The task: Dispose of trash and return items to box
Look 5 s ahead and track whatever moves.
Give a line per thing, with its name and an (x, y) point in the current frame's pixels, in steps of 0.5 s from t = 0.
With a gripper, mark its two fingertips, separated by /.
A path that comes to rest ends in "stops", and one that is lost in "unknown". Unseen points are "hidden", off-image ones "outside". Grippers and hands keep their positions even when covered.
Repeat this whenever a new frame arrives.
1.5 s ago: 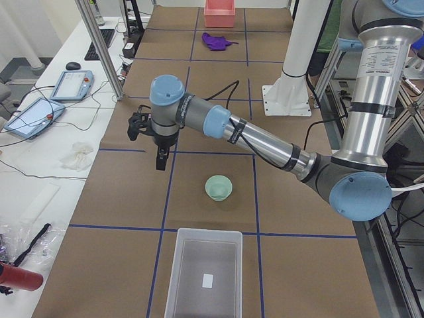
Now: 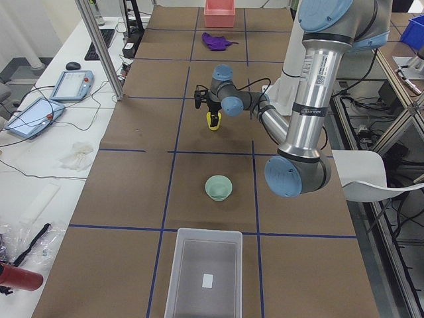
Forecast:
yellow cup: (214, 120) (214, 120) (214, 119) (213, 119) (213, 118) (208, 115) (202, 112) (197, 109) (192, 111) (187, 114) (184, 119)
robot's left gripper: (212, 127)/(211, 113) (212, 127)/(211, 115) (214, 127)/(213, 116) (214, 127)/(213, 119) (214, 122)/(214, 122) (213, 115)/(213, 115) (203, 111)/(203, 111) (197, 111)/(197, 111) (192, 112)/(192, 112) (186, 117)/(186, 117) (183, 122)/(183, 121)
robot's right gripper: outside outside outside (208, 1)/outside (207, 13)/(209, 8) (208, 27)/(209, 21) (208, 39)/(208, 33) (208, 43)/(208, 37) (211, 46)/(210, 40) (211, 46)/(211, 43) (209, 42)/(209, 42)

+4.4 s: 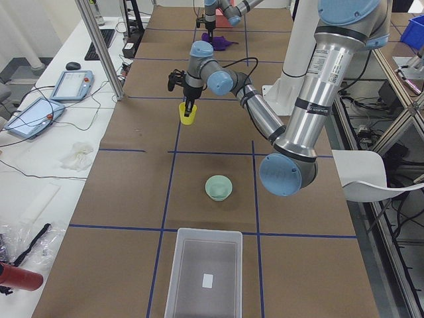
yellow cup: (187, 113) (185, 118) (175, 137) (177, 182) (183, 232) (190, 250) (196, 261) (200, 269) (198, 273) (197, 277) (195, 278)
purple cloth: (217, 42) (214, 43) (210, 38) (209, 27) (208, 14) (209, 9) (210, 5) (213, 2) (216, 2) (219, 1) (218, 6)
robot's left gripper: (186, 116)/(187, 116) (184, 121)/(184, 121) (172, 137)/(172, 136) (157, 195)/(157, 194) (175, 243)/(176, 242) (191, 256)/(191, 255) (196, 248)/(196, 246) (184, 244)/(192, 225) (174, 207)/(183, 186) (177, 184)/(186, 165) (180, 187)/(189, 168)
robot's right gripper: (211, 46)/(211, 42) (210, 43)/(210, 43) (208, 32)/(208, 32) (208, 23)/(208, 23) (207, 7)/(207, 7) outside outside outside outside outside outside

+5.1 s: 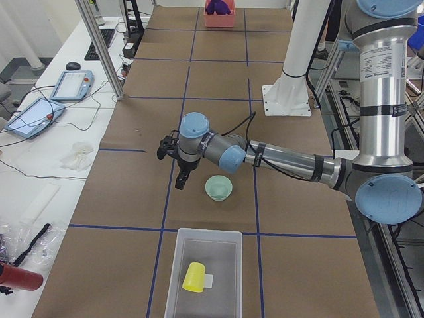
pale green bowl: (219, 187) (219, 187) (219, 187) (219, 187) (218, 185) (217, 184) hidden hidden hidden (202, 271) (211, 293)
robot's left gripper: (181, 188)/(190, 169) (197, 198)/(203, 180) (208, 206)/(213, 188) (214, 207)/(217, 191) (216, 202)/(217, 197) (217, 190)/(217, 190) (213, 189)/(213, 189) (200, 209)/(200, 208) (193, 250)/(194, 249) (203, 296)/(203, 295) (204, 309)/(204, 308)

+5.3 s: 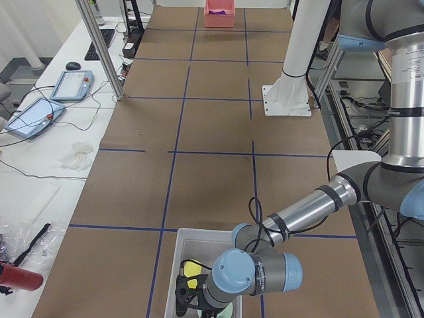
robot's left gripper: (202, 317)/(202, 305) (186, 316)/(187, 282) (160, 265)/(166, 236) (166, 220)/(173, 196) (170, 221)/(176, 197) (171, 224)/(178, 201) (172, 225)/(179, 202) (176, 228)/(183, 204) stops
robot's right gripper: outside outside outside outside outside (213, 2)/outside stops

